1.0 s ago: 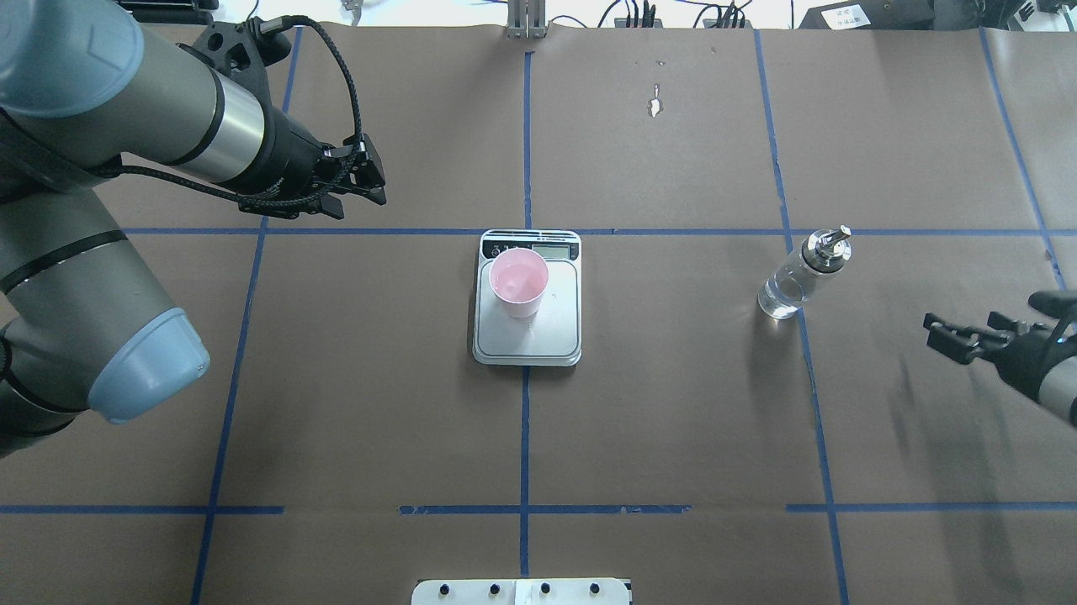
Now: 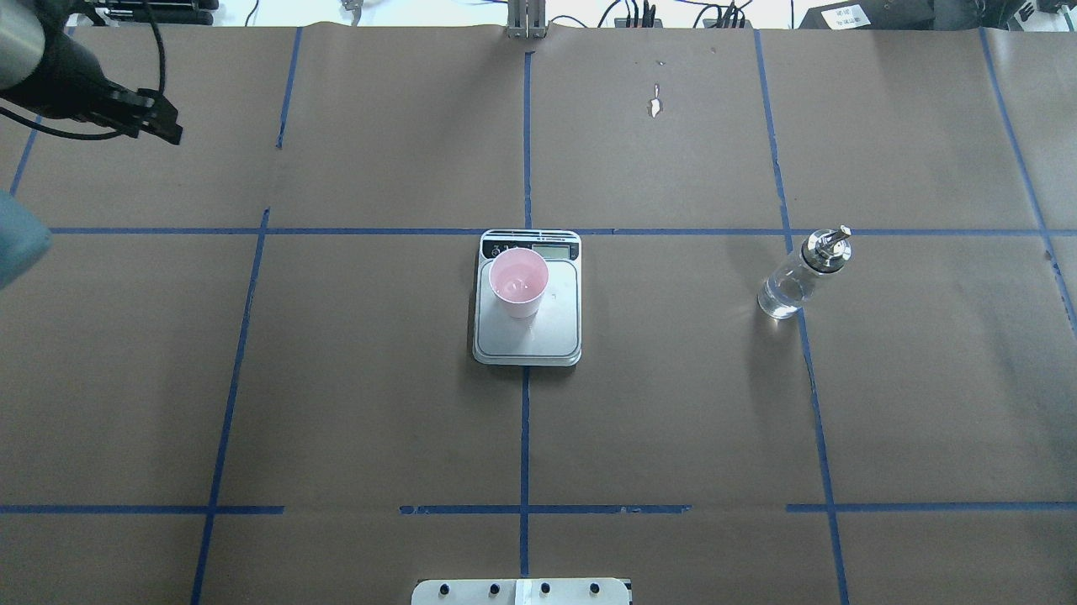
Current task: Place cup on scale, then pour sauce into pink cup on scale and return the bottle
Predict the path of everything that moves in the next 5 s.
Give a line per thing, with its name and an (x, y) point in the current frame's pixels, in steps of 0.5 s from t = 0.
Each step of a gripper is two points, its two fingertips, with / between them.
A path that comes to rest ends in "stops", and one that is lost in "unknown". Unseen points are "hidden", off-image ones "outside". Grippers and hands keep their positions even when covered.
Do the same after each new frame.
robot's left gripper: (133, 132)/(173, 139) outside outside outside outside outside outside outside outside stops

